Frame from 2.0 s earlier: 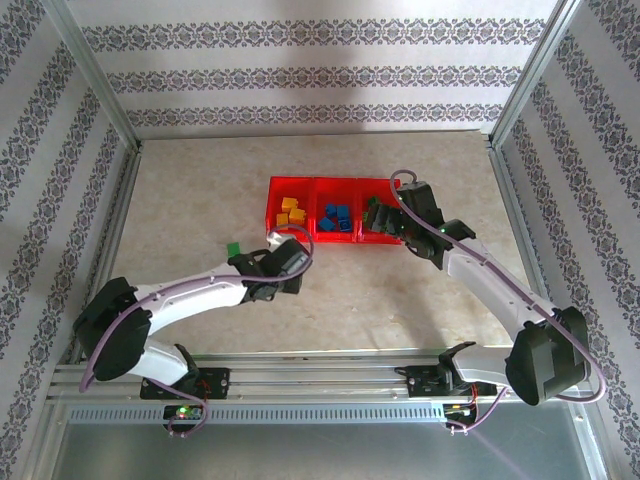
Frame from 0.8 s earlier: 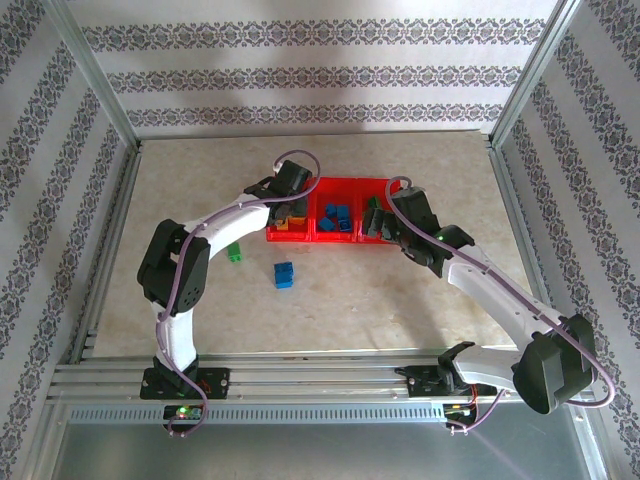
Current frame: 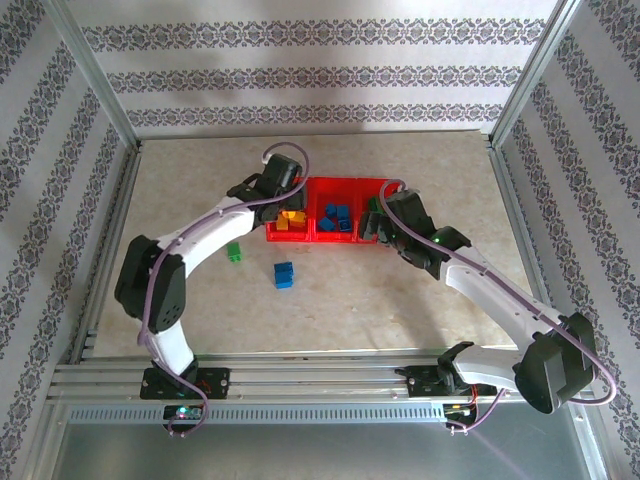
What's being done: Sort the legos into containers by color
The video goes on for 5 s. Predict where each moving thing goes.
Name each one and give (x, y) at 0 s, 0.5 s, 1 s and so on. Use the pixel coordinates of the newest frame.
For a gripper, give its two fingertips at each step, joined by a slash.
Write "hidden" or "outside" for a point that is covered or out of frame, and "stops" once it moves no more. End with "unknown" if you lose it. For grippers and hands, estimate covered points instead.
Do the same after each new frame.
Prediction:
robot's left gripper: (274, 193)/(298, 193) (240, 208)/(273, 203) (211, 238)/(246, 231) (215, 250)/(244, 244) (222, 255)/(241, 250) (225, 255)/(235, 252) (240, 238)/(250, 236) (306, 203)/(316, 203) (364, 189)/(374, 192) (387, 203)/(396, 208) (381, 208)/(393, 216)
robot's right gripper: (367, 223)/(403, 230) (360, 227)/(396, 231) (358, 227)/(394, 232) (358, 227)/(394, 231) (357, 227)/(393, 231) (356, 226)/(392, 230) (374, 224)/(410, 233) (405, 235)/(439, 249) (422, 242)/(454, 260) stops

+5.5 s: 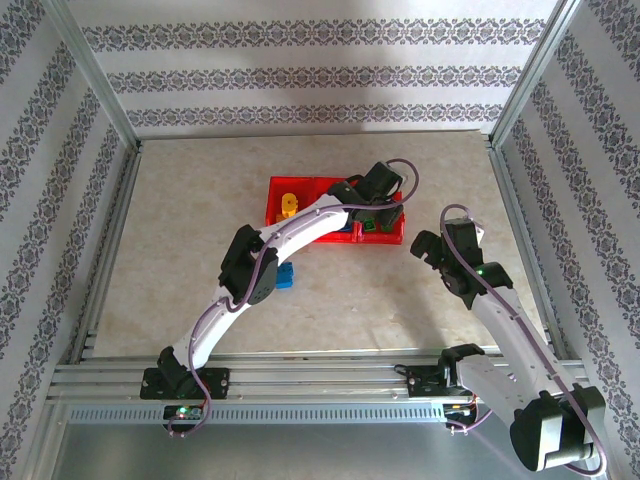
robot's left gripper: (379, 202)/(393, 211) (348, 182)/(374, 194) (248, 208)/(284, 205) (198, 246)/(231, 231) (196, 260)/(228, 245) (198, 266)/(230, 251) (200, 269)/(232, 254) stops
robot's right gripper: (424, 243)/(456, 262) (410, 244)/(443, 261) (357, 240)/(393, 246) (306, 252)/(340, 249) (273, 273)/(305, 266) (273, 281)/(304, 274) (283, 280)/(304, 275) (288, 280)/(301, 276) (296, 264)/(309, 261) (322, 226)/(336, 224) (325, 204)/(338, 202)

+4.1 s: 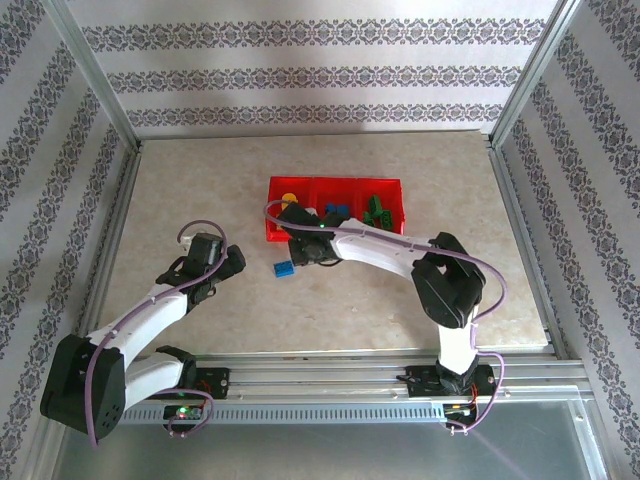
robot's right gripper: (301, 255)/(314, 252) (325, 215)/(338, 213) (325, 203)/(338, 201) (326, 202)/(343, 199) (324, 199)/(343, 195) (300, 220)/(322, 213) (281, 262)/(311, 253) (272, 268)/(300, 260) (273, 273)/(295, 265) (271, 273)/(285, 266) (280, 266)/(293, 260)

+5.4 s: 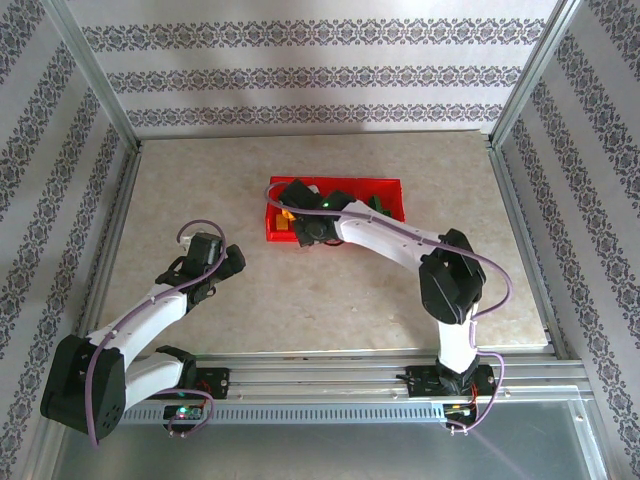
robot's left gripper: (202, 270)/(234, 256) (202, 270)/(234, 256) (202, 270)/(234, 255) (202, 270)/(234, 255) (202, 268)/(233, 253) (194, 266)/(226, 250) (168, 255)/(204, 241) (161, 245)/(199, 237) (181, 234)/(217, 234) (194, 232)/(227, 234) (192, 219)/(225, 220)
robot's right gripper: (307, 234)/(322, 229) (325, 218)/(339, 216) (324, 218)/(338, 215) (324, 212)/(342, 208) (322, 209)/(344, 204) (341, 196)/(375, 192) (407, 213)/(447, 218) (446, 223)/(483, 237) (438, 219)/(475, 226) (435, 218)/(472, 224) (431, 221)/(466, 225)

